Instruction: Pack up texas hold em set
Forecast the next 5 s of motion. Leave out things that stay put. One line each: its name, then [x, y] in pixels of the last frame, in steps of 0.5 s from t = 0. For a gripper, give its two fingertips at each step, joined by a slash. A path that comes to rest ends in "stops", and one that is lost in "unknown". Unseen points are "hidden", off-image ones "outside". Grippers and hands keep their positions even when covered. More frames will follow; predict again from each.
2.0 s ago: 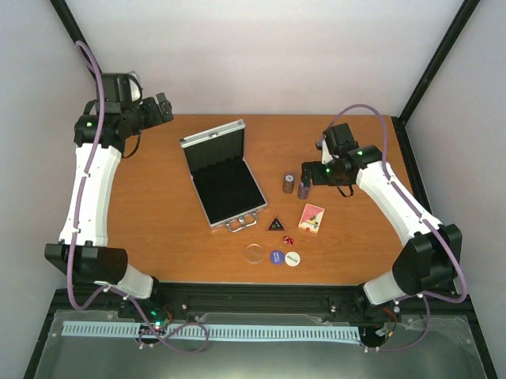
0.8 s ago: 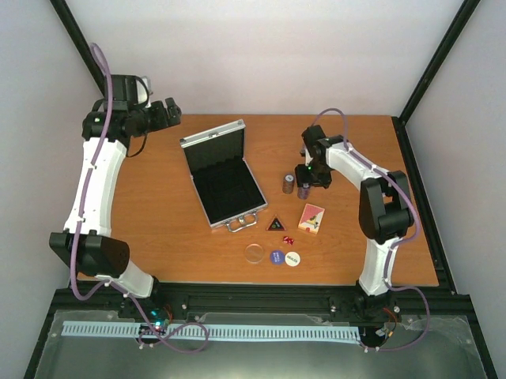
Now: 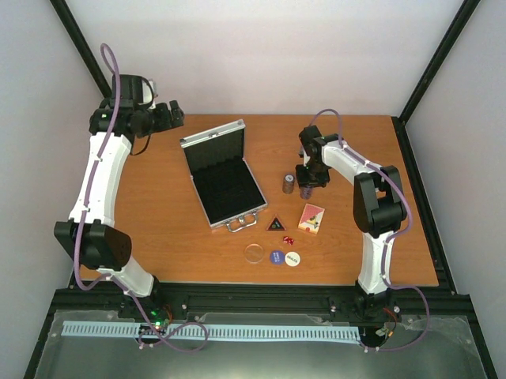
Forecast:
purple chip stack: [306, 189] [300, 164] [263, 147] hidden hidden hidden hidden hidden [244, 173] stops
robot's right gripper: [301, 187]/[311, 187] [300, 153]/[312, 153] [249, 146]/[260, 143] [244, 167]/[254, 165] [239, 169]/[249, 167] [236, 166]/[246, 165] [235, 166]/[250, 164] [234, 164]/[256, 160] [264, 160]/[287, 155] [279, 178]/[299, 175] [279, 179]/[298, 176]

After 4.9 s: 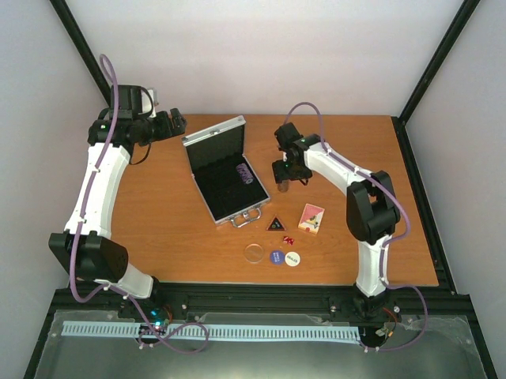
purple chip stack: [244, 173] [244, 173] [244, 173] [244, 173] [244, 173] [244, 173] [244, 173] [244, 173] [242, 168] [239, 164] [239, 163]
robot's left gripper: [157, 131]/[186, 122] [158, 131]/[186, 122] [158, 131]/[186, 123] [159, 133]/[187, 124] [159, 133]/[187, 124] [159, 133]/[187, 125] [160, 137]/[188, 129] [161, 139]/[189, 130] [162, 142]/[190, 134] stops
robot's right gripper: [278, 179]/[298, 176] [277, 178]/[297, 174] [277, 181]/[292, 178] [280, 181]/[290, 179] [280, 182]/[290, 180] [256, 184]/[266, 180] [253, 176]/[263, 173] [250, 181]/[259, 178] [247, 178]/[257, 176] [245, 180]/[255, 178] [240, 183]/[261, 178]

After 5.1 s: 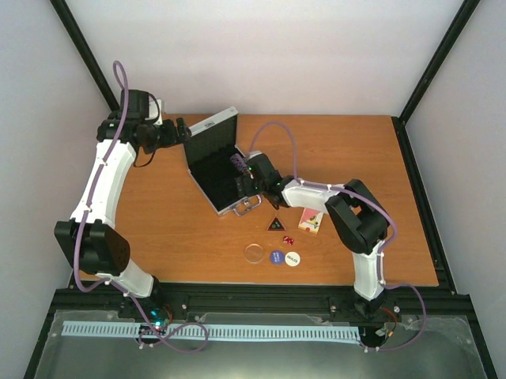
playing card box: [311, 219] [311, 219] [311, 219] [311, 219] [311, 219] [311, 219] [311, 217] [286, 191] [242, 157] [223, 170] [227, 178]
robot's left gripper: [163, 141]/[191, 133] [163, 137]/[191, 128] [161, 125]/[189, 115] [162, 126]/[189, 115] [162, 126]/[189, 115] [163, 126]/[190, 116] [163, 126]/[190, 116] [162, 127]/[189, 116] [163, 128]/[189, 117] [164, 128]/[191, 117] [166, 131]/[192, 120]
robot's right gripper: [237, 182]/[261, 176] [243, 168]/[268, 163] [280, 188]/[308, 184] [298, 216]/[327, 218] [299, 211]/[325, 216] [301, 217]/[325, 223] [303, 218]/[322, 221] [275, 162]/[294, 166] [231, 152]/[248, 158] [212, 165]/[229, 173] [218, 173]/[235, 181]

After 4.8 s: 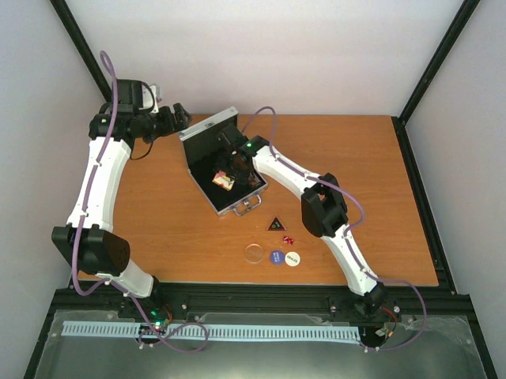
playing card box: [226, 177] [228, 181] [228, 186] [229, 186] [229, 186] [229, 186] [230, 186] stops
robot's right gripper: [217, 171]/[234, 180] [220, 175]/[236, 185] [222, 181]/[237, 192] [221, 181]/[237, 192] [214, 172]/[237, 185] [216, 172]/[244, 176] [208, 181]/[231, 169] [209, 186]/[229, 172] [214, 184]/[234, 170] [215, 188]/[236, 174] [222, 191]/[243, 178]

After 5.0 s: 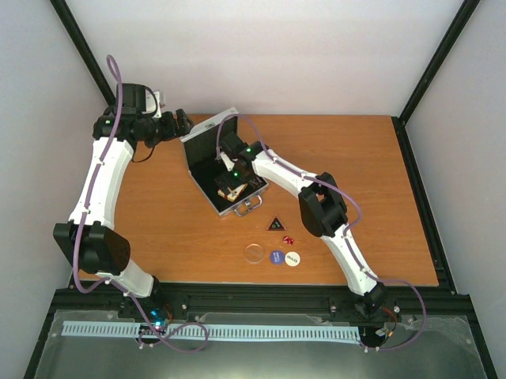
robot's right gripper: [222, 190]/[243, 177] [209, 182]/[230, 171] [206, 189]/[226, 178] [213, 187]/[234, 176] [219, 184]/[241, 172] [230, 174]/[254, 160] [271, 213]/[295, 201] [252, 239]/[273, 222] [243, 254]/[262, 237] [248, 263]/[265, 247] [247, 261]/[263, 245]

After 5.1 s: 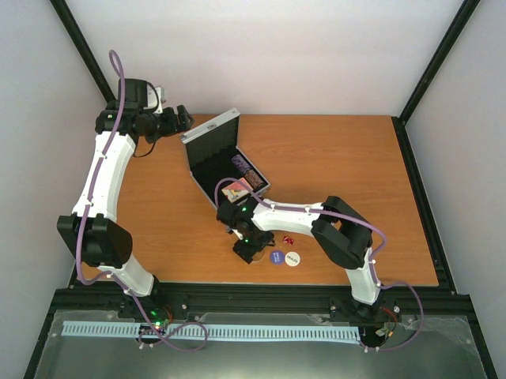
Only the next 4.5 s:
clear round dealer button: [254, 253] [251, 247] hidden hidden hidden hidden [222, 172] [222, 173] [222, 171] [219, 167]
robot's right gripper: [247, 260]/[261, 246] [246, 254]/[258, 240] [221, 194]/[235, 183] [219, 166]/[234, 159] [210, 170]/[224, 164] [210, 173]/[224, 168] [211, 175]/[233, 166] [208, 167]/[231, 158] [245, 181]/[270, 171] [235, 167]/[260, 157]

